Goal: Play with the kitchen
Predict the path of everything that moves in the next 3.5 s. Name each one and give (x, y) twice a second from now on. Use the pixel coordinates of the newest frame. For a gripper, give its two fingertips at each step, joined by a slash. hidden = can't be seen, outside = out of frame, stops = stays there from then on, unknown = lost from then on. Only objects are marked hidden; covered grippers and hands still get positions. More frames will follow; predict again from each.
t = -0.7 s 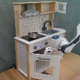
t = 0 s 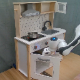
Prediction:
gripper: (50, 60)/(50, 60) (46, 58)/(50, 58) (44, 58)/(51, 58) (43, 55)/(50, 55) (43, 53)/(50, 54) (43, 52)/(50, 53) (43, 51)/(50, 52) (44, 49)/(51, 50)

